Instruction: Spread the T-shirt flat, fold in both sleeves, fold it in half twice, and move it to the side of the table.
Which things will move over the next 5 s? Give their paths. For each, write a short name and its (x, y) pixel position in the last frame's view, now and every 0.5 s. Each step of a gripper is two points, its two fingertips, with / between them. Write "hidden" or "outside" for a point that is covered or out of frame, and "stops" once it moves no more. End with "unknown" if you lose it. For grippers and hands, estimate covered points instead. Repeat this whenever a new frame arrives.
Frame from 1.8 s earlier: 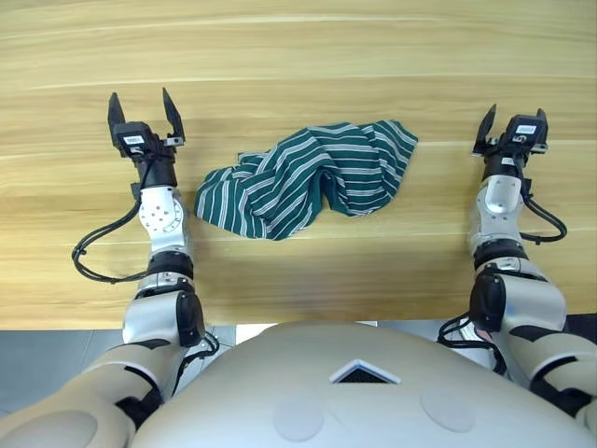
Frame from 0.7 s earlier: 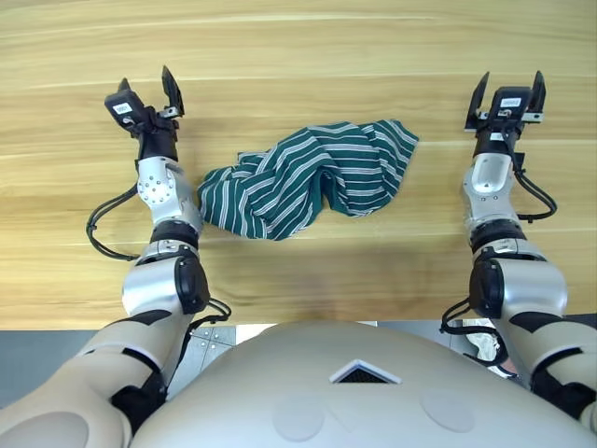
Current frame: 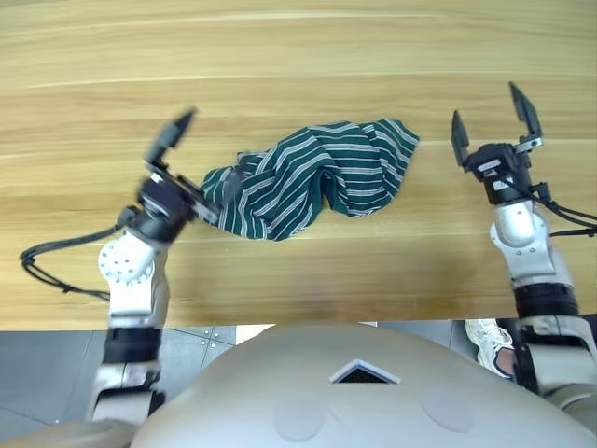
green striped T-shirt: (307, 178) (307, 178) (307, 178) (308, 177) (308, 176) (309, 175) (312, 174) (315, 172) (315, 143) (310, 70) (315, 33)
left gripper: (195, 109)/(243, 168) (261, 221)/(271, 255) (243, 196)/(257, 233) (252, 199)/(258, 226) (251, 209)/(253, 220) (252, 200)/(254, 206) (249, 190)/(252, 196) (244, 182)/(248, 189) (242, 176)/(246, 184) outside (220, 89)/(229, 95)
right gripper: (456, 110)/(510, 82) (405, 132)/(436, 92) (408, 135)/(438, 99) (412, 141)/(441, 105) (403, 169)/(427, 133) (398, 200)/(413, 165) (395, 203)/(405, 177) (391, 198)/(397, 184) (389, 195)/(393, 189) outside (423, 17)/(429, 9)

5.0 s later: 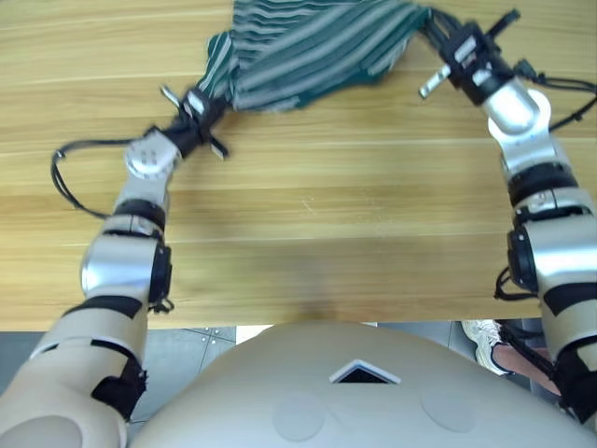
green striped T-shirt: (315, 33) (317, 117) (317, 124) (317, 126) (323, 143) (326, 154) stops
left gripper: (220, 89)/(229, 95) (208, 174)/(213, 178) (204, 204)/(218, 220) (216, 192)/(233, 217) (182, 161)/(207, 184) (171, 169)/(189, 189) (193, 178)/(200, 198) (201, 160)/(207, 181) (205, 158)/(208, 174) (210, 166)/(212, 171) (216, 161)/(218, 167)
right gripper: (423, 17)/(429, 9) (442, 175)/(444, 169) (427, 208)/(438, 189) (377, 212)/(389, 186) (350, 232)/(360, 206) (357, 212)/(377, 179) (367, 176)/(397, 137) (372, 181)/(403, 143) stops

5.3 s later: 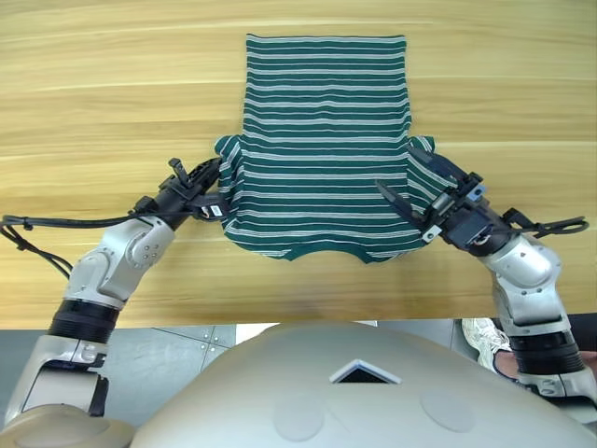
left gripper: (221, 158)/(223, 163) (236, 142)/(238, 148) (263, 149)/(266, 159) (265, 143)/(273, 166) (228, 77)/(259, 111) (216, 71)/(250, 105) (217, 78)/(251, 113) (219, 79)/(253, 114) (225, 88)/(257, 120) (233, 100)/(262, 130) (227, 134)/(248, 163)
right gripper: (375, 179)/(405, 144) (370, 181)/(398, 147) (366, 185)/(394, 151) (377, 191)/(402, 159) (445, 211)/(459, 187) (452, 192)/(463, 171) (451, 185)/(455, 173) (451, 178)/(451, 171) (439, 169)/(439, 163) (407, 177)/(407, 171) (416, 187)/(422, 173)

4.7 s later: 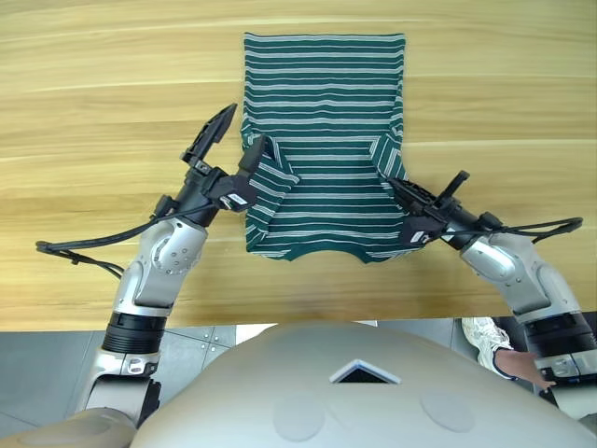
green striped T-shirt: (328, 150) (328, 150) (329, 150) (330, 151) (331, 152) (330, 159) (327, 169) (323, 178) (321, 157) (320, 127) (317, 111)
left gripper: (236, 104)/(265, 133) (220, 154)/(237, 182) (218, 197)/(224, 225) (258, 214)/(259, 241) (263, 235)/(263, 247) (263, 246)/(263, 252) (260, 251)/(261, 257) (257, 257)/(259, 262) (247, 188)/(250, 193) (234, 100)/(239, 105) (224, 67)/(231, 73)
right gripper: (387, 185)/(387, 178) (435, 188)/(446, 170) (467, 198)/(485, 171) (442, 229)/(452, 204) (434, 238)/(439, 209) (431, 238)/(433, 213) (430, 234)/(432, 217) (430, 230)/(430, 220) (421, 164)/(423, 157) (410, 82)/(414, 76) (396, 42)/(401, 36)

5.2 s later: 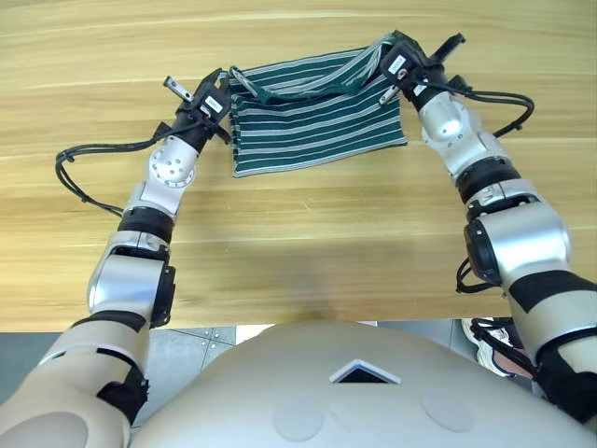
green striped T-shirt: (315, 108) (315, 107) (314, 127) (365, 172) (384, 191) (351, 185) (325, 185) (325, 190) stops
left gripper: (221, 68)/(229, 75) (188, 66)/(219, 86) (146, 79)/(191, 96) (187, 57)/(229, 88) (326, 128)/(333, 166) (340, 152)/(341, 193) (278, 103)/(304, 150) (229, 166)/(248, 207) (224, 226)/(228, 263) (251, 227)/(250, 265) (277, 229)/(271, 267)
right gripper: (390, 37)/(396, 31) (387, 42)/(413, 19) (278, 148)/(284, 115) (367, 204)/(370, 171) (437, 88)/(483, 61) (436, 60)/(493, 26) (411, 120)/(452, 80) (408, 204)/(427, 172) (401, 253)/(408, 224) (388, 268)/(392, 238) (375, 284)/(377, 252)

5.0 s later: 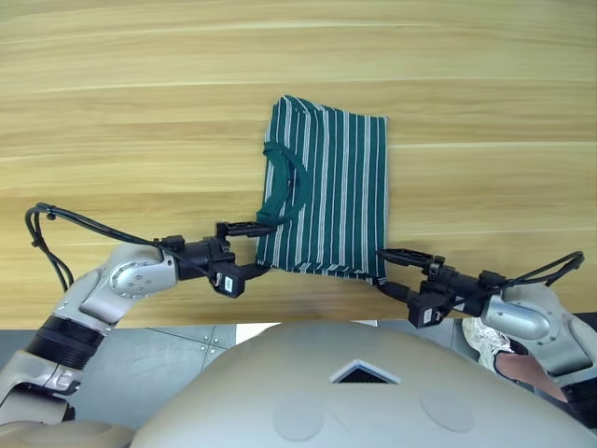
green striped T-shirt: (325, 190) (324, 189) (324, 190) (323, 185) (323, 157) (323, 129) (319, 124) (320, 121) (376, 108) (537, 117) (566, 130)
left gripper: (277, 229)/(271, 267) (276, 238)/(272, 265) (276, 251)/(272, 260) (274, 244)/(272, 251) (268, 181)/(268, 188) (261, 117)/(264, 125) (229, 69)/(247, 88) (186, 42)/(223, 69) (139, 87)/(187, 97) (117, 125)/(161, 122) (88, 150)/(129, 137)
right gripper: (375, 284)/(377, 252) (373, 278)/(374, 259) (373, 271)/(372, 266) (378, 254)/(378, 248) (379, 173)/(381, 166) (379, 92)/(383, 84) (351, 83)/(364, 60) (330, 89)/(352, 53) (402, 90)/(425, 68) (545, 115)/(560, 103) (399, 90)/(420, 70)

